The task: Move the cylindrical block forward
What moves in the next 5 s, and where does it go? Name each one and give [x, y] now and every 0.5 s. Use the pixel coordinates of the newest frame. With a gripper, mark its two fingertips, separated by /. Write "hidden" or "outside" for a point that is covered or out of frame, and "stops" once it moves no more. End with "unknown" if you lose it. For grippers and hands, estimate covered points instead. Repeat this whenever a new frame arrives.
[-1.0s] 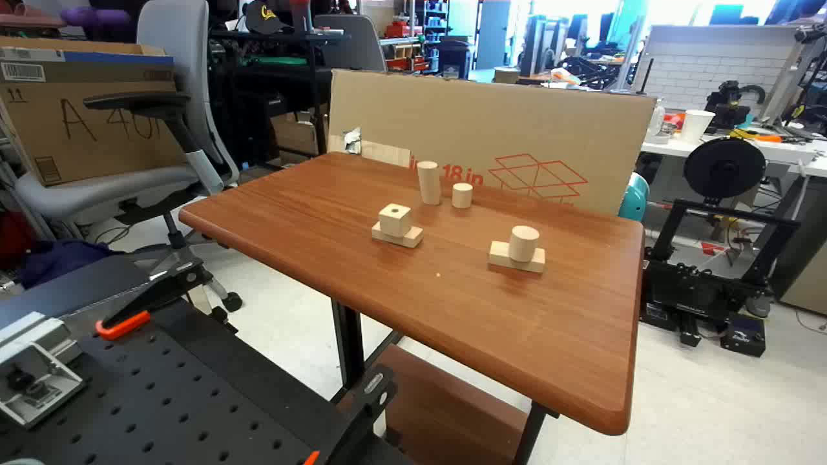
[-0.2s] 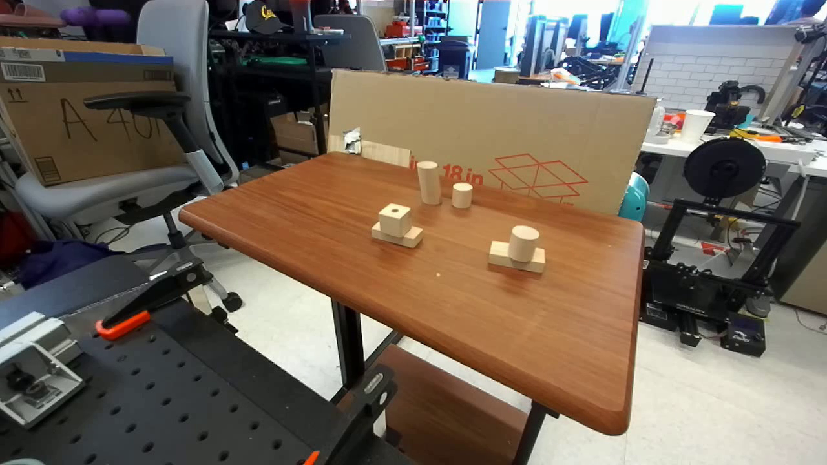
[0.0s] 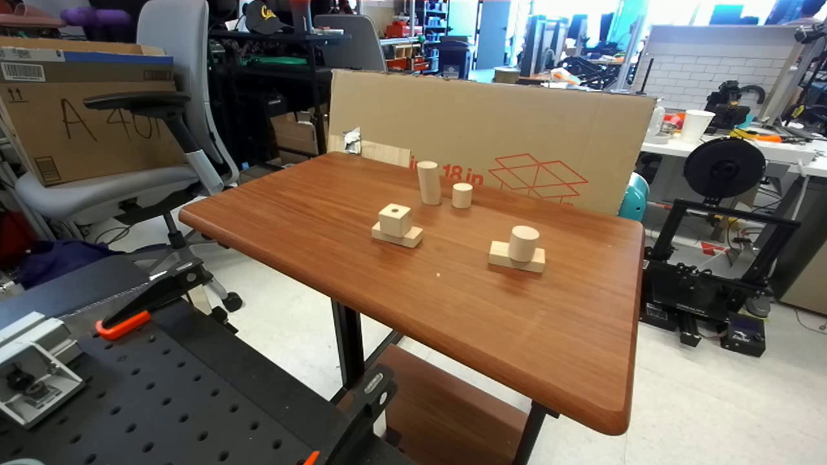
tall wooden cylinder: [429, 182] [429, 182] [429, 182] [429, 182] [429, 182] [429, 182] [429, 182] [430, 182] [432, 181] [423, 175] [371, 148]
gripper: outside outside outside [438, 17]/[366, 27] [460, 76]/[397, 78] [461, 112]/[401, 111] [458, 142]/[402, 139] [457, 166]/[402, 161] [445, 180]/[416, 176] [435, 176]/[415, 173] [379, 129]/[360, 128]

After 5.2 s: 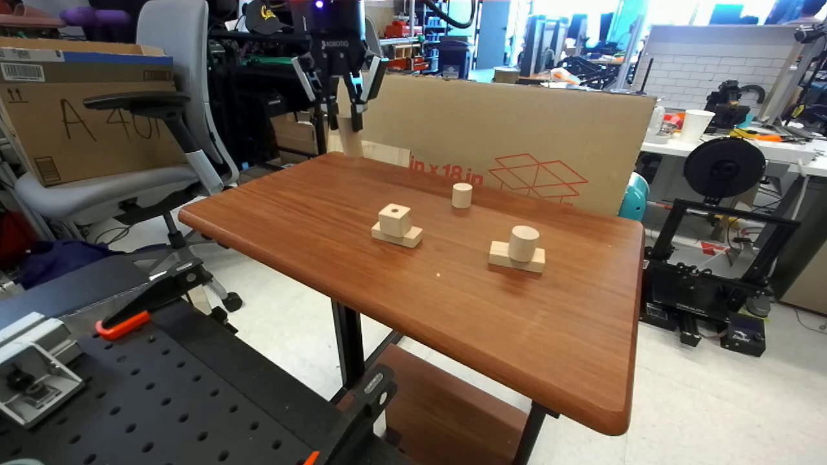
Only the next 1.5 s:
tall wooden cylinder: [350, 137] [325, 165] [306, 189] [306, 189]
gripper: [358, 130]/[338, 129] [330, 170]/[309, 168] [314, 182]/[293, 181] [322, 175]/[273, 171]

